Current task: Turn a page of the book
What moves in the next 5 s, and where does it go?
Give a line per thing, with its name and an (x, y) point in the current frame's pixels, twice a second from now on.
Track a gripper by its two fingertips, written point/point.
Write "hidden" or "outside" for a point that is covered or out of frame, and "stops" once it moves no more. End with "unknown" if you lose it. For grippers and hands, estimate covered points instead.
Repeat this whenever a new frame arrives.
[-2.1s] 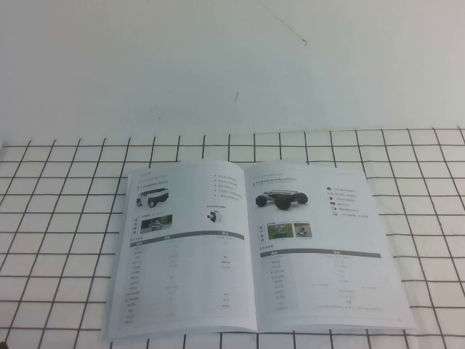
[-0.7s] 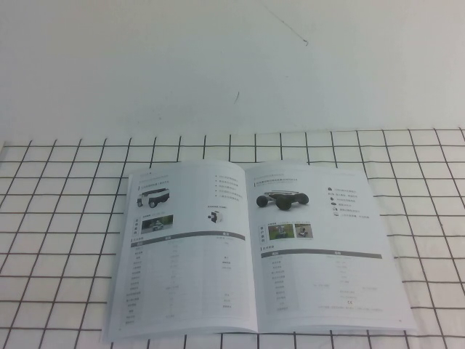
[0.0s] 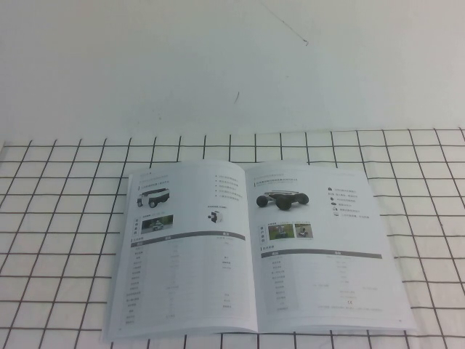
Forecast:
robot's left gripper: outside outside (40, 186)/(40, 186) (115, 220)/(115, 220) (148, 256)/(148, 256) (212, 248)/(212, 248) (218, 275)/(218, 275) stops
robot's right gripper: outside outside outside outside (437, 255)/(437, 255) (415, 254)/(415, 254) (398, 250)/(408, 248) (381, 250)/(397, 249) (370, 258)/(385, 257) (334, 236)/(345, 236) (377, 248)/(394, 247)

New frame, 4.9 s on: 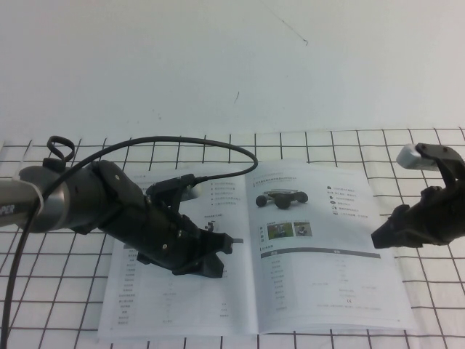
open book: (256, 252) (256, 252) (255, 249) (255, 247) (251, 246) (244, 246) (238, 246) (238, 246) (237, 247) stops
printed book page: (322, 249) (322, 249) (307, 239) (271, 232) (245, 230) (226, 228) (211, 226) (207, 226) (192, 230) (169, 238) (170, 244)
robot's left gripper: (218, 277)/(218, 277) (218, 276)/(218, 276) (218, 276)/(218, 276) (217, 276)/(218, 276) (222, 191)/(222, 191) (206, 104)/(206, 104) (194, 112)/(194, 112) (205, 66)/(205, 66) (251, 110)/(251, 110) (166, 136)/(167, 136) (108, 24)/(108, 24)
robot's right gripper: (374, 242)/(390, 241) (372, 259)/(388, 259) (336, 257)/(350, 256) (276, 245)/(289, 243) (247, 244)/(258, 239) (192, 254)/(204, 244) (169, 257)/(177, 242) (164, 269)/(172, 252) (164, 296)/(171, 279) (166, 300)/(171, 284) (332, 85)/(332, 85)

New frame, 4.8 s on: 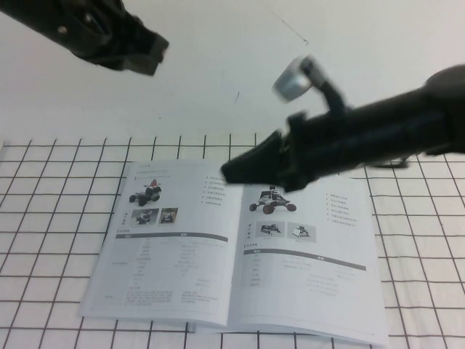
robot's left gripper: (148, 59)/(149, 59) (47, 111)/(47, 111) (47, 287)/(47, 287) (57, 321)/(57, 321) (22, 347)/(22, 347) outside stops
robot's right gripper: (231, 170)/(231, 169) outside outside outside outside outside outside outside outside stops

